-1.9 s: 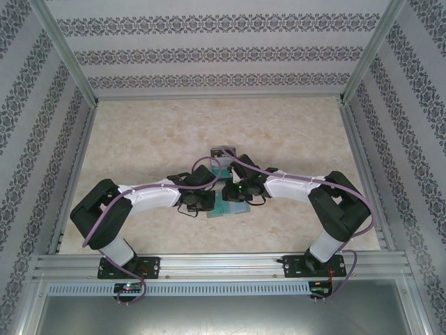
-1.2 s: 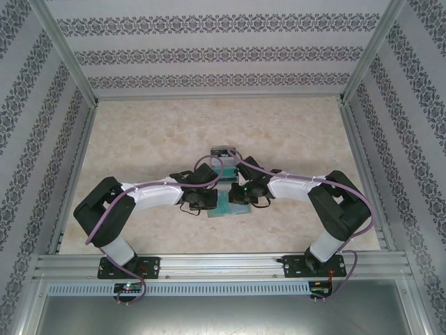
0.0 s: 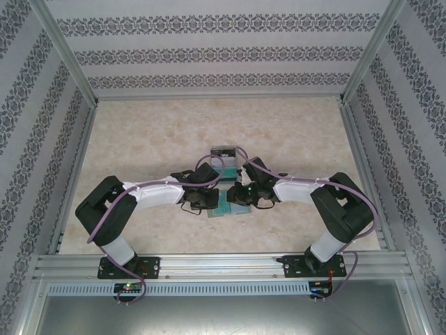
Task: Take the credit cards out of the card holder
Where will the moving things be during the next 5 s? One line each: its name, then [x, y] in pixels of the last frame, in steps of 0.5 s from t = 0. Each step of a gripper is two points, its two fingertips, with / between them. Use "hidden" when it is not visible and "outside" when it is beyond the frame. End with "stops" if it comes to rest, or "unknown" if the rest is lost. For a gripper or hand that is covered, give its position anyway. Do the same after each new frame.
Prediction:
teal credit card: [222, 202] [224, 201] [225, 201] [226, 201] [226, 201] [234, 197] [245, 193] [234, 165] [224, 161] [224, 166] [224, 171]
robot's left gripper: [214, 205]/[215, 205] [214, 205]/[215, 205] [214, 205]/[214, 205] [214, 205]/[214, 205] [214, 205]/[214, 205] [214, 205]/[214, 205] [211, 204]/[213, 204] [187, 177]/[212, 176] [171, 172]/[197, 173] [166, 173]/[192, 174] [160, 173]/[186, 173]
robot's right gripper: [227, 199]/[230, 200] [228, 201]/[229, 201] [233, 200]/[233, 200] [230, 199]/[232, 200] [229, 200]/[229, 200] [239, 198]/[239, 198] [248, 189]/[249, 190] [238, 163]/[239, 163] [224, 157]/[224, 157] [227, 167]/[227, 166] [226, 169]/[226, 169]

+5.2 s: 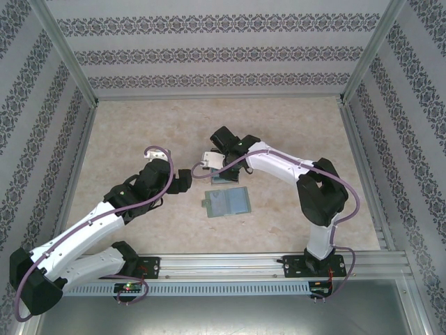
robot's left gripper: [159, 173]/[186, 173] [159, 173]/[186, 173] [170, 182]/[194, 181] [194, 195]/[209, 193] [211, 204]/[221, 203] [211, 207]/[220, 207] [209, 209]/[218, 209] [215, 208]/[225, 208] [215, 206]/[234, 207] [214, 200]/[236, 200] [207, 208]/[211, 207]
robot's right gripper: [225, 172]/[225, 171] [227, 168]/[229, 163] [236, 161]/[240, 158] [250, 196]/[254, 196] [249, 201]/[250, 201] [247, 203]/[247, 203] [246, 203]/[247, 203] [246, 203]/[247, 203] [246, 203]/[247, 203] [248, 199]/[251, 199] [229, 194]/[231, 194]

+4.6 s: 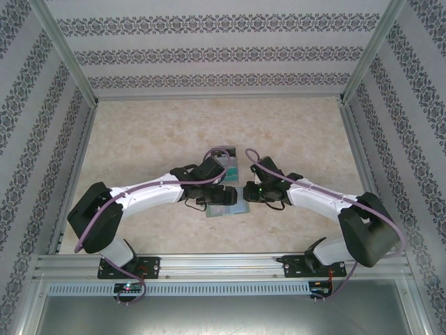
robot's left gripper: [213, 200]/[233, 200] [207, 207]/[211, 207] [209, 208]/[212, 208] [211, 208]/[212, 208] stops
robot's right gripper: [246, 195]/[249, 195] [227, 196]/[228, 196] [223, 200]/[225, 200] [223, 200]/[225, 200] [229, 199]/[231, 199] [230, 201]/[232, 202] [226, 197]/[229, 198] [225, 202]/[228, 202] [227, 203]/[227, 203] [233, 201]/[233, 201] [229, 201]/[230, 201]

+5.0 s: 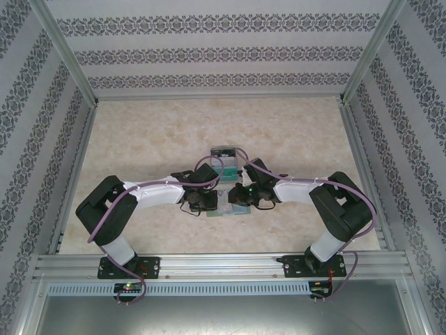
white credit card: [224, 202] [234, 199] [232, 188] [227, 175] [222, 162] hidden [224, 162] stops
robot's left gripper: [213, 208]/[214, 208] [213, 208]/[214, 208] [212, 204]/[215, 204] [186, 180]/[210, 178] [153, 181]/[178, 174] [150, 182]/[176, 175] [149, 182]/[175, 175] [149, 182]/[176, 176] [136, 160]/[163, 157] [115, 164]/[140, 158] [127, 161]/[151, 159]
robot's right gripper: [229, 201]/[231, 201] [238, 199]/[239, 199] [246, 188]/[246, 188] [237, 158]/[237, 158] [228, 160]/[228, 160] [227, 164]/[227, 163] [226, 159]/[227, 154] [240, 145]/[247, 137] [286, 151]/[313, 152] [297, 158]/[322, 163] [291, 152]/[315, 154]

